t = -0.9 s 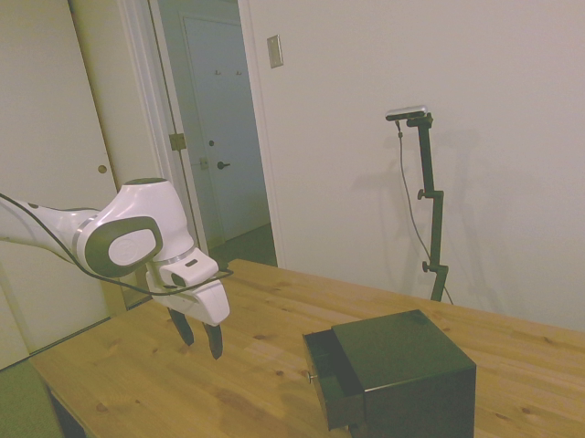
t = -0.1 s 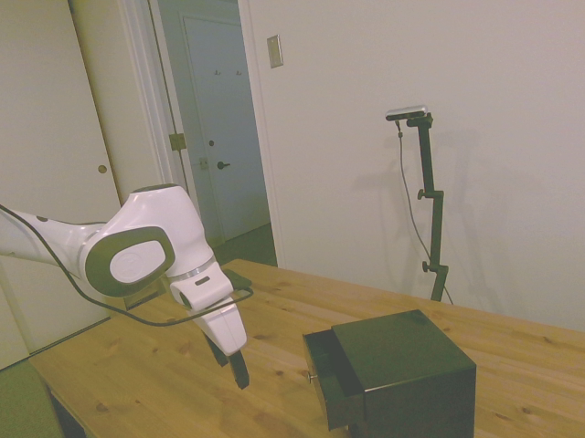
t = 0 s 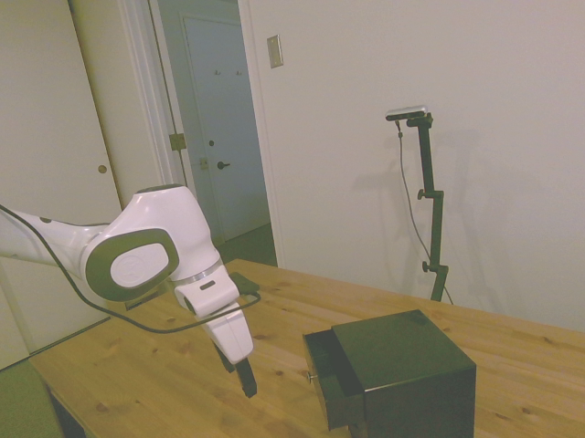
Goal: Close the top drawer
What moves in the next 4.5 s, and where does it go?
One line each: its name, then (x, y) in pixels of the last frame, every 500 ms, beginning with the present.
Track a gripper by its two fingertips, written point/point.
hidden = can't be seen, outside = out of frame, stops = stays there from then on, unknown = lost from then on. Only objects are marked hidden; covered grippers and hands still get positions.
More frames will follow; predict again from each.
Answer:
dark green drawer with metal knob: (365, 372) (365, 372) (365, 372) (365, 372) (365, 372) (370, 371) (380, 370) (395, 368) (402, 367) (402, 367)
gripper: (252, 395)/(234, 372) (276, 406)/(259, 377) (298, 405)/(279, 375) (306, 401)/(289, 374) (304, 393)/(294, 378) (308, 389)/(308, 388) (327, 391)/(327, 391) (346, 391)/(346, 391) (357, 392)/(357, 392) (364, 396)/(364, 396)

